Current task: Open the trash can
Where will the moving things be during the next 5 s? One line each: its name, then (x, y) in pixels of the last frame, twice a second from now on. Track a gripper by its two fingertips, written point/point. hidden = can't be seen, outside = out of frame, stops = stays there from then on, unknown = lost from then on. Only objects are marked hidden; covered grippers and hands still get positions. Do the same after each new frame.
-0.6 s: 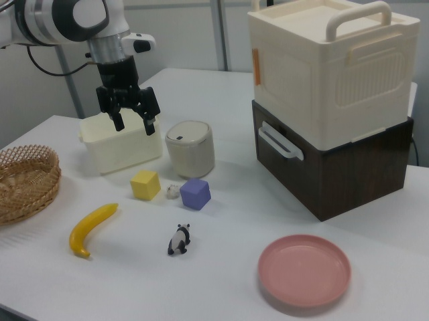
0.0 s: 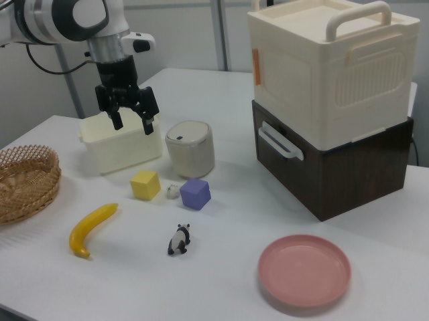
gripper: (149, 133)/(122, 129) (150, 131)/(122, 125) (152, 128)/(124, 122) (152, 128)/(125, 122) (150, 130)/(128, 125) (144, 131)/(135, 130) (140, 131)/(139, 131) (141, 130)/(141, 130) (160, 123)/(160, 123) (176, 118)/(176, 118) (182, 128)/(182, 128)

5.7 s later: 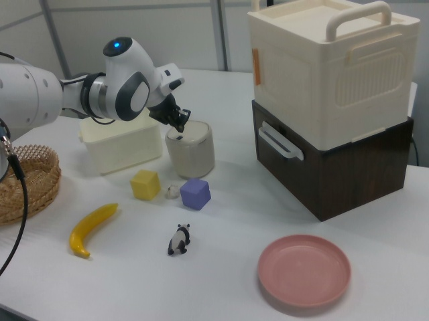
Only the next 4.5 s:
gripper: (182, 130)/(182, 130) (183, 135)/(183, 135) (183, 132)/(183, 132) (176, 122)/(175, 122) (159, 125)/(158, 125) (143, 127)/(143, 127) (141, 126)/(140, 126) (139, 127)/(136, 126) (148, 128)/(128, 125) (153, 125)/(123, 121)

